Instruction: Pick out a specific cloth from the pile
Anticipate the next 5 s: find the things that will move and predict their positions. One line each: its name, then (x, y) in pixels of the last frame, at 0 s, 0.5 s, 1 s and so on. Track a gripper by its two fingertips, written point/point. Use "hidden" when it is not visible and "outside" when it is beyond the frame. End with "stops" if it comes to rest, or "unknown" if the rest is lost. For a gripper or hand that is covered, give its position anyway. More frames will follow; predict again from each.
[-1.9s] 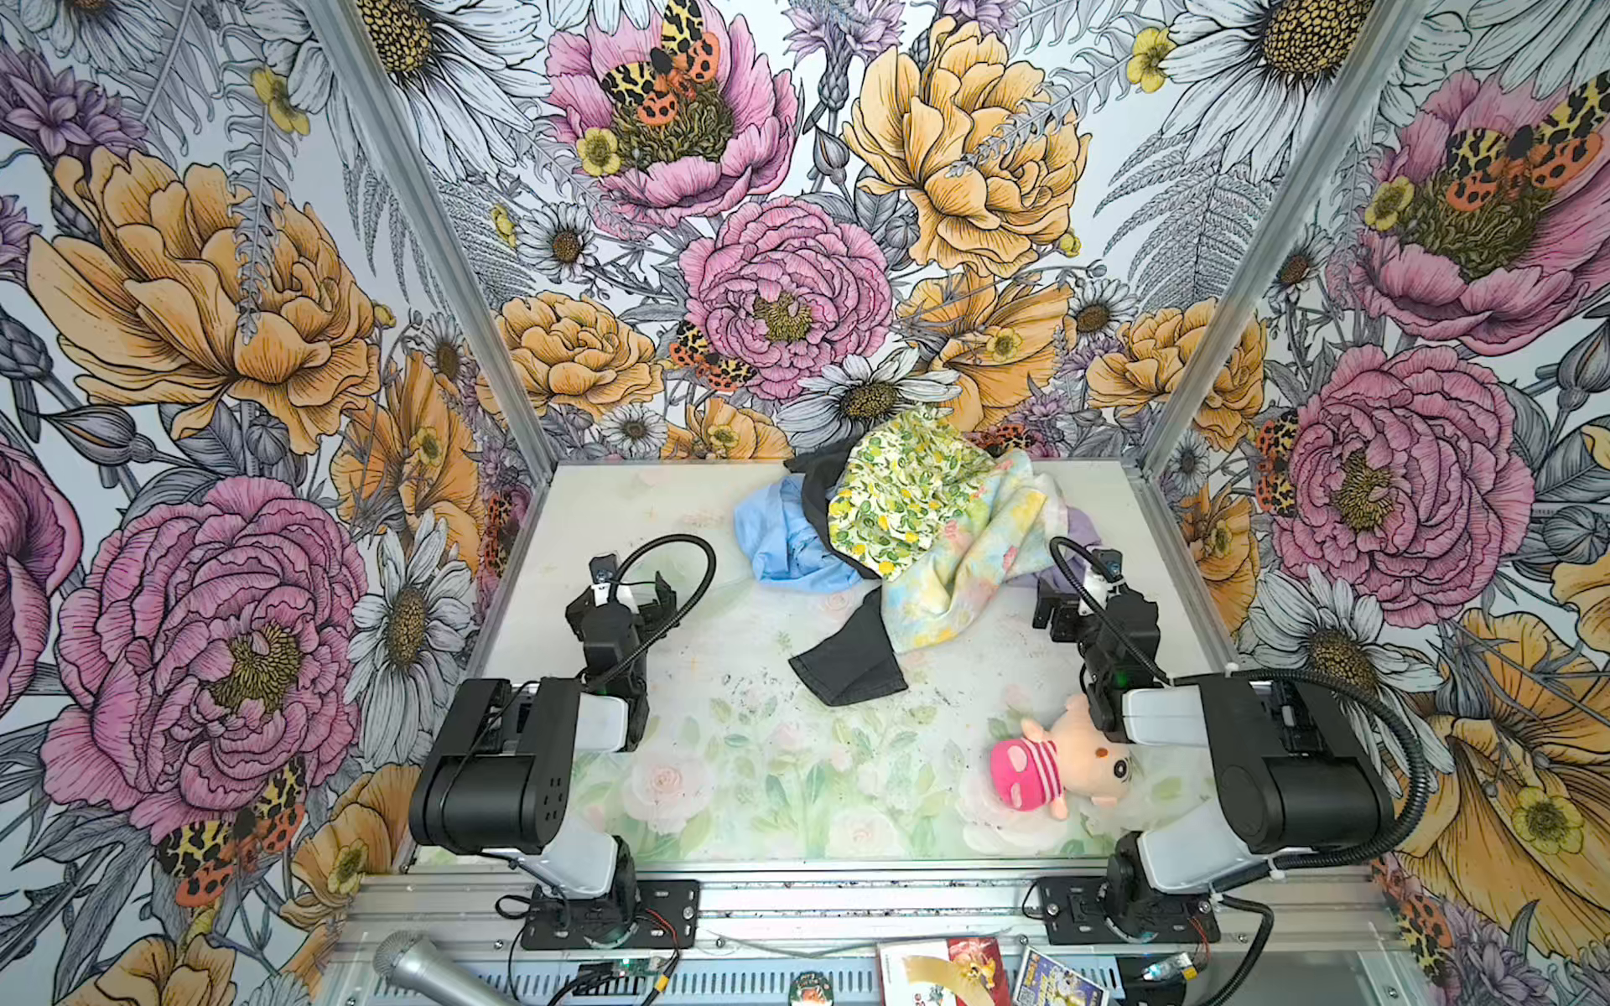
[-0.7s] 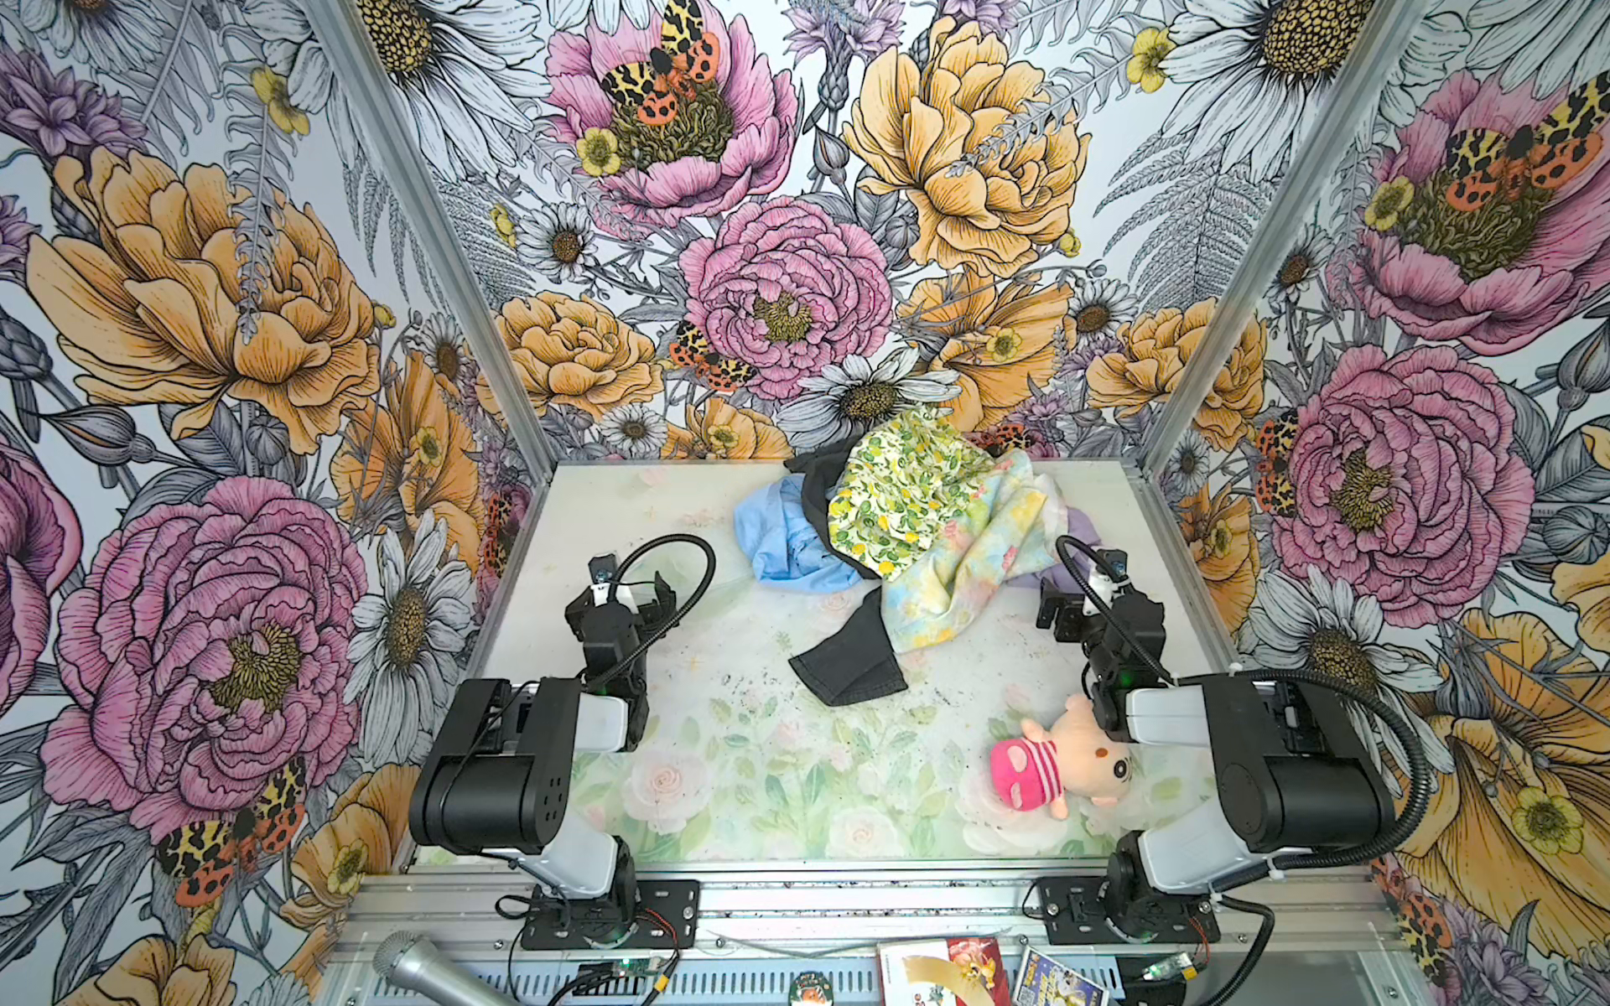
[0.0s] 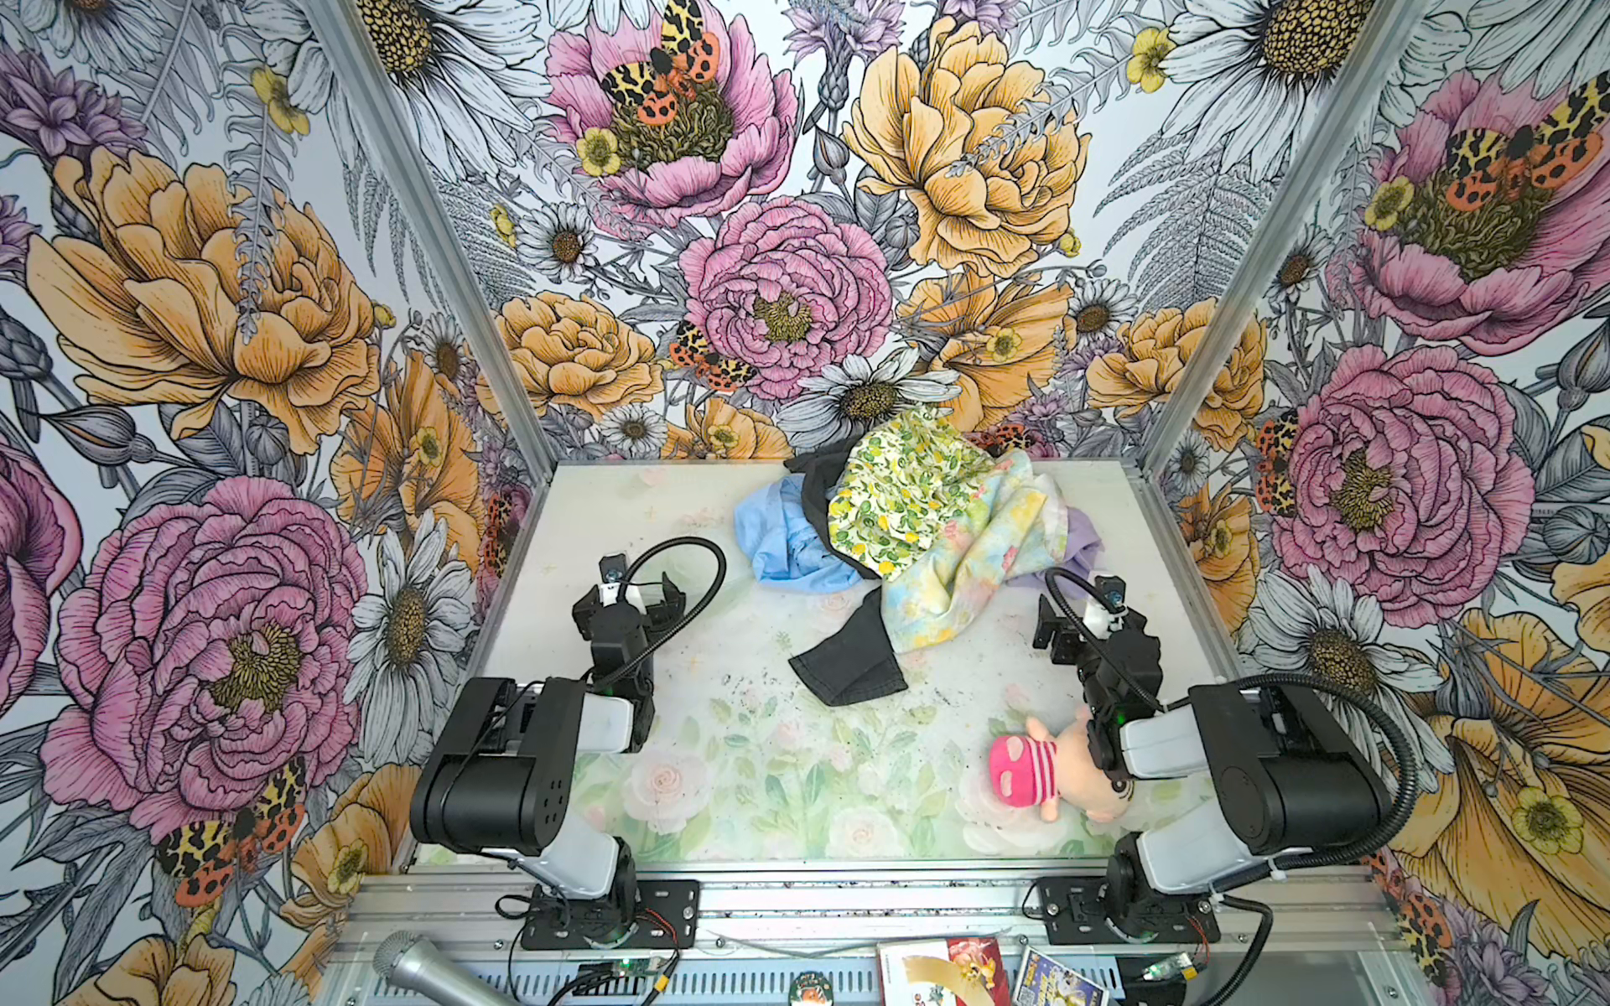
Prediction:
light blue shirt: (795, 536) (795, 536) (795, 536) (795, 536) (796, 536) (802, 536) (809, 533) (815, 525) (821, 472) (824, 413) (820, 337)
left gripper: (604, 576)/(667, 573) (599, 531)/(662, 521) (653, 513)/(705, 518) (714, 526)/(748, 549) (749, 529)/(773, 554) (780, 514)/(796, 542) (802, 508)/(812, 525) (820, 496)/(825, 503) (820, 435)/(825, 442) (820, 377)/(825, 385) (802, 312)/(807, 319)
right gripper: (1042, 599)/(1099, 591) (1059, 598)/(1117, 591) (1079, 542)/(1130, 539) (1043, 534)/(1083, 528) (1017, 544)/(1051, 534) (983, 572)/(1014, 557) (985, 566)/(1014, 554) (990, 557)/(1017, 550) (994, 543)/(1024, 538) stops

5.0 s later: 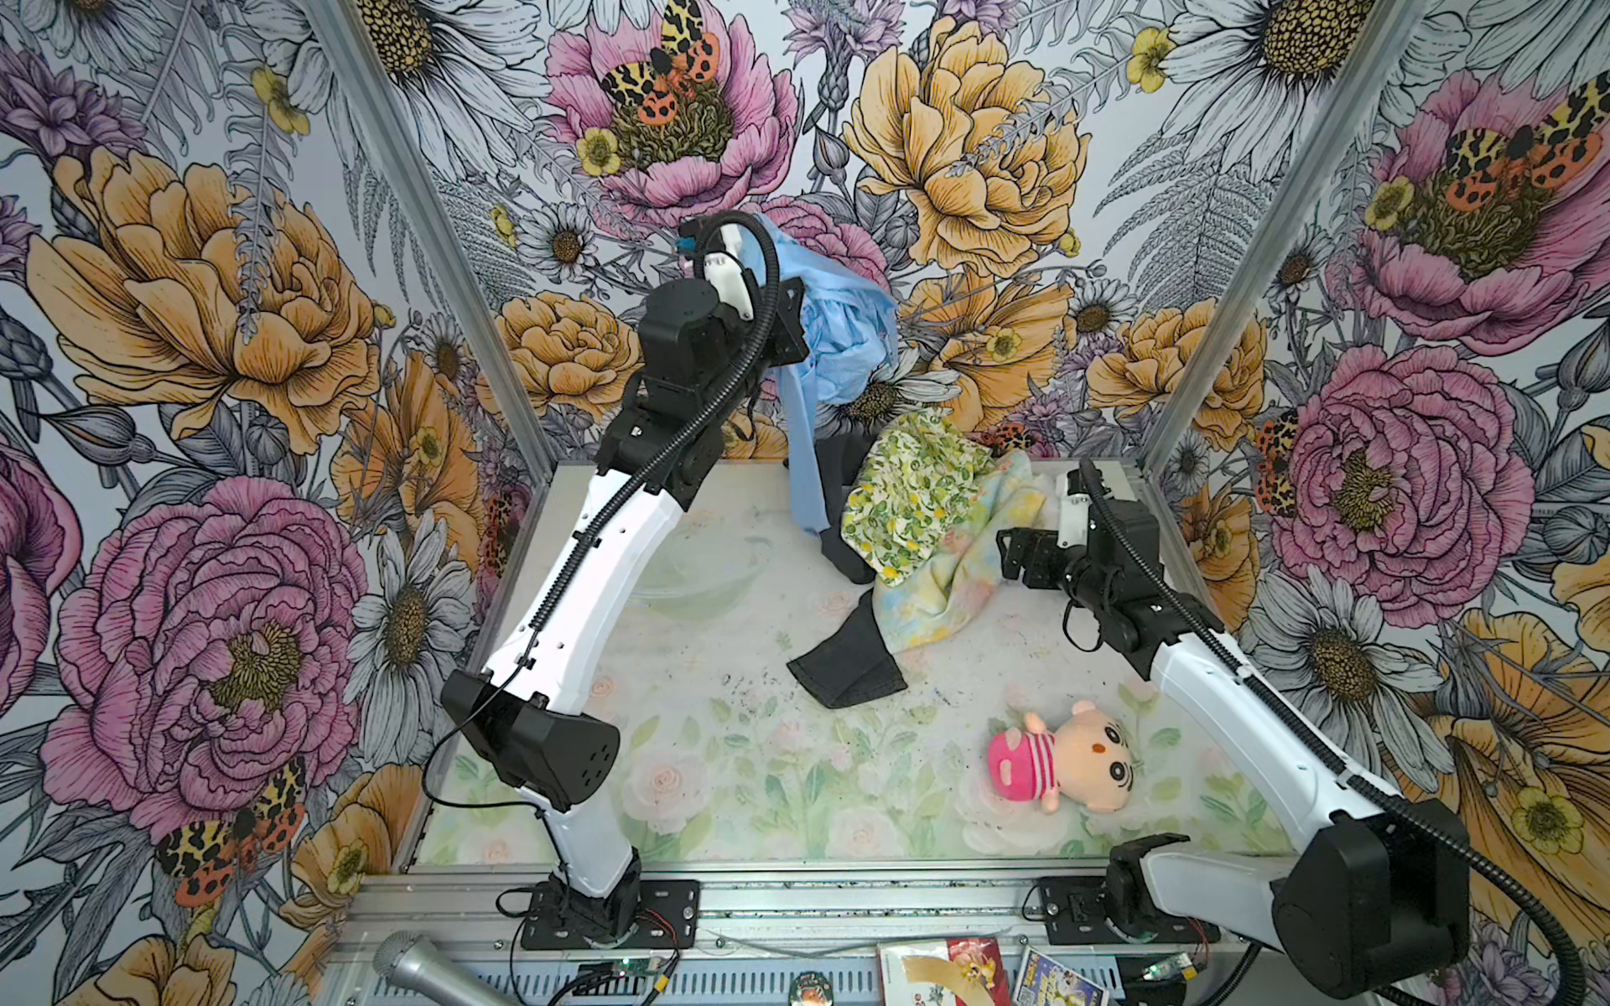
light blue shirt: (820, 337) (749, 348) (664, 353) (600, 412) (570, 405) (540, 348) (592, 445) (631, 528) (670, 575) (679, 588) (644, 575)
left gripper: (802, 312)/(808, 319) (725, 300)/(731, 307) (636, 297)/(641, 305) (585, 329)/(590, 337) (551, 315)/(556, 322) (520, 284)/(525, 291) (566, 381)/(571, 389) (611, 464)/(616, 472) (668, 529)/(673, 537) (691, 582)/(699, 587) (644, 568)/(651, 573)
right gripper: (996, 536)/(1026, 533) (995, 536)/(1025, 533) (989, 534)/(1020, 532) (963, 540)/(993, 535) (850, 595)/(878, 584) (815, 597)/(843, 582) (822, 606)/(850, 591) (840, 614)/(868, 597) (845, 616)/(873, 599) stops

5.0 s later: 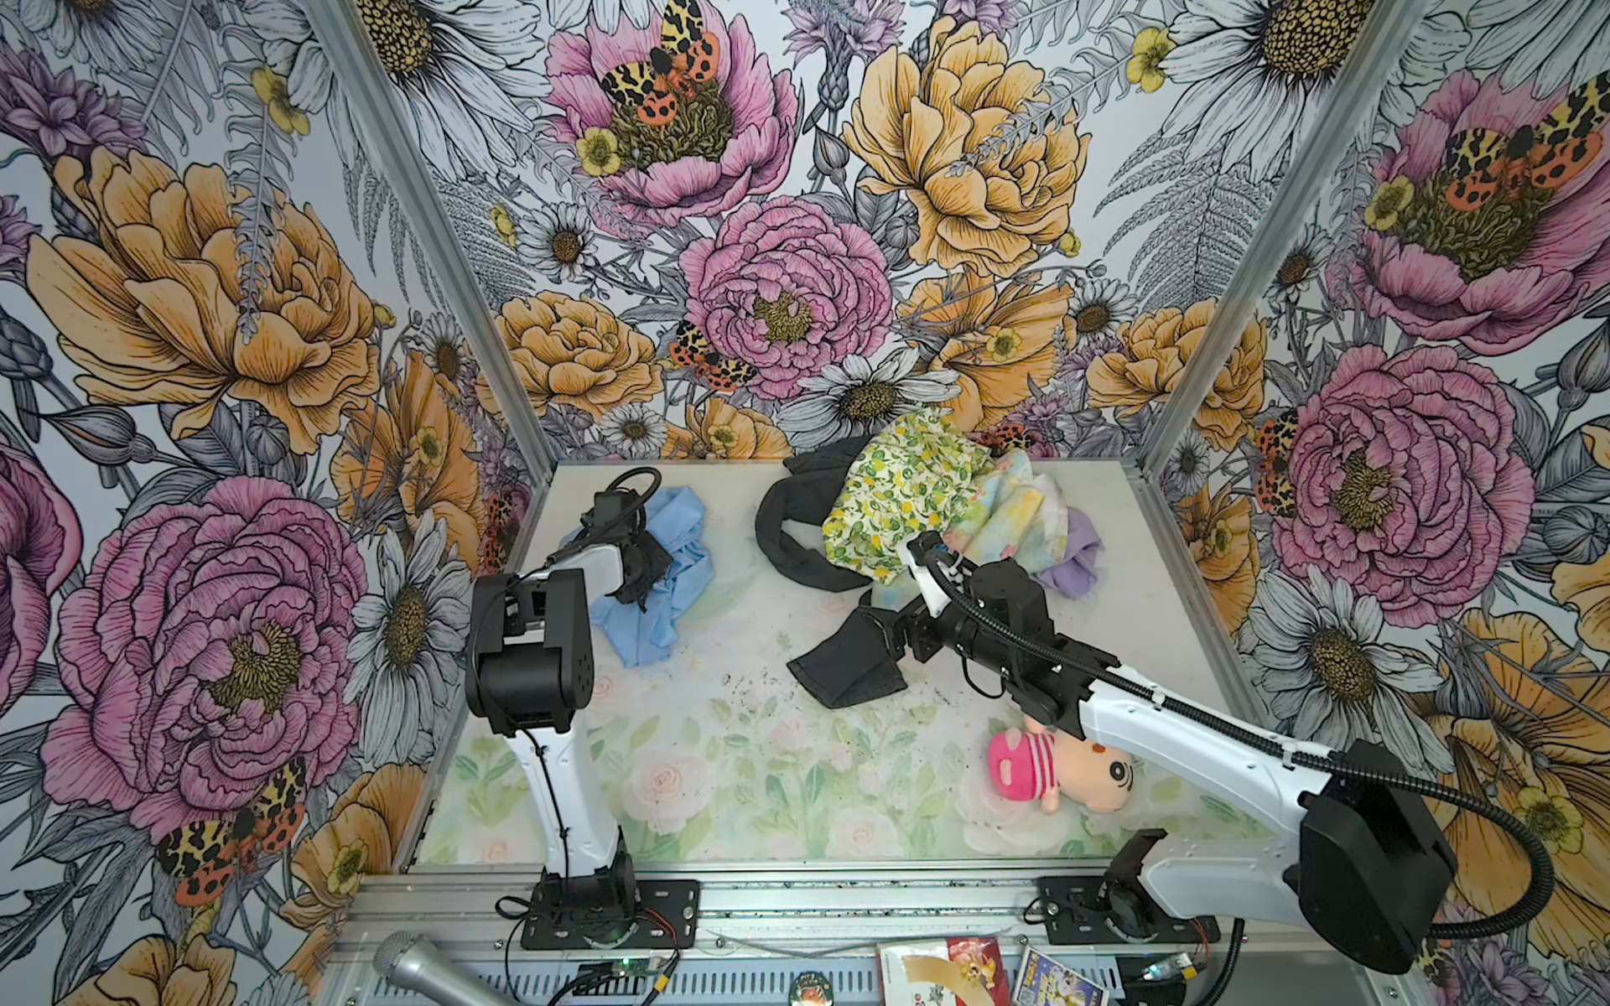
light blue shirt: (647, 576) (613, 568) (601, 564) (592, 562) stops
left gripper: (647, 568)/(654, 573) (609, 558)/(616, 563) (603, 519)/(625, 532) (610, 473)/(646, 494) (624, 468)/(672, 482) (610, 522)/(668, 522) (594, 562)/(654, 557) (589, 577)/(652, 572) stops
right gripper: (858, 616)/(883, 601) (860, 616)/(885, 601) (860, 616)/(885, 601) (867, 598)/(897, 586) (926, 547)/(965, 542) (1007, 540)/(1056, 537) (1039, 579)/(1095, 573) (1039, 598)/(1097, 590) (1037, 599)/(1095, 591) (1041, 591)/(1098, 583) (1046, 578)/(1104, 571)

